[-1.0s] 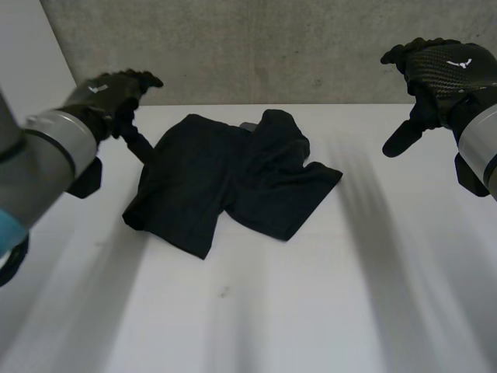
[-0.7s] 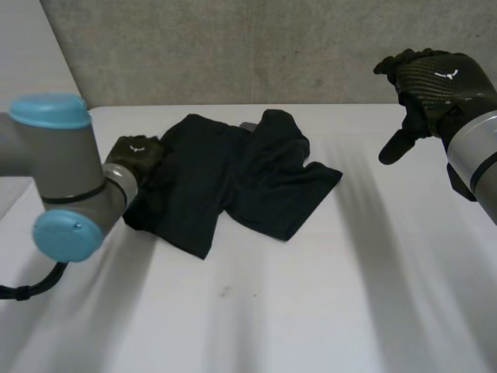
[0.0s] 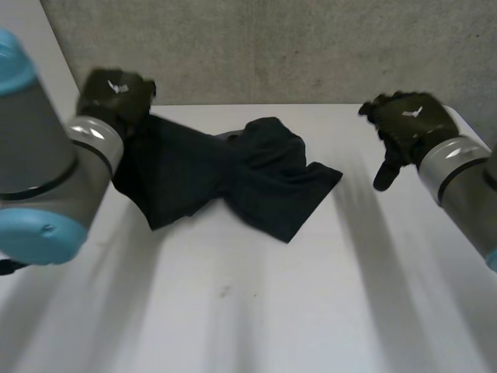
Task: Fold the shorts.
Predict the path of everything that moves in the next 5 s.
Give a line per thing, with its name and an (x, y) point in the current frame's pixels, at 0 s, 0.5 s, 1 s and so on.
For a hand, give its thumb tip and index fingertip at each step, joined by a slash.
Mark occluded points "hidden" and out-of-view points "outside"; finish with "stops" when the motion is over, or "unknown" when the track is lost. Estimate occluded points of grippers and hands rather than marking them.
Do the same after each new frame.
dark shorts: (218, 173) (185, 168) (220, 173) (221, 190) (223, 208) (225, 218) (228, 224) (230, 229) (234, 231) (237, 233) (227, 16)
left robot hand: (140, 131)/(150, 111) (130, 72)/(141, 43) (122, 76)/(130, 48) (123, 110)/(130, 62) (124, 145)/(130, 77) (147, 171)/(156, 105) (184, 193)/(198, 142) (208, 209)/(226, 173) (180, 203)/(195, 173) (152, 198)/(165, 174) outside
right robot hand: (378, 187)/(360, 111) (301, 216)/(277, 169) (332, 191)/(320, 159) (311, 219)/(293, 176) (291, 247)/(266, 194) (283, 267)/(260, 207) (285, 283)/(267, 217) (286, 290)/(272, 223) (287, 263)/(268, 213) (289, 235)/(265, 204) outside

